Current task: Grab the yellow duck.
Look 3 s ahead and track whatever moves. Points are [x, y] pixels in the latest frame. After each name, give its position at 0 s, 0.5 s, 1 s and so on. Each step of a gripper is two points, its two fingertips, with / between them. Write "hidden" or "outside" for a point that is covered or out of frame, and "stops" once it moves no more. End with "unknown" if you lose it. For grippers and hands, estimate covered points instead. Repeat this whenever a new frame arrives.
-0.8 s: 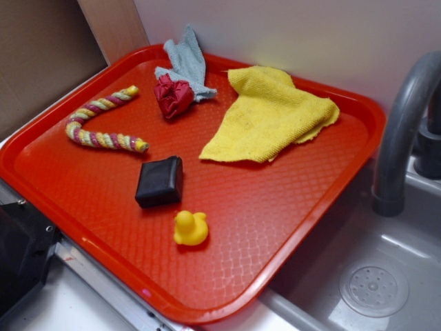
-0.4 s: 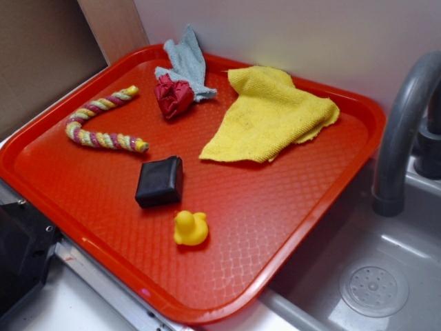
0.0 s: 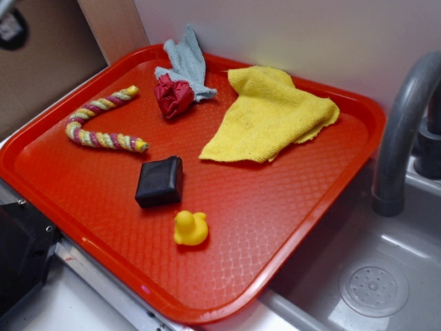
robot's right gripper: [13, 36]/[54, 42] [126, 109]/[168, 113] [177, 162]/[218, 179] [203, 206]/[243, 237] [208, 228]/[247, 262] [217, 239]/[244, 264] [195, 203]/[223, 226]

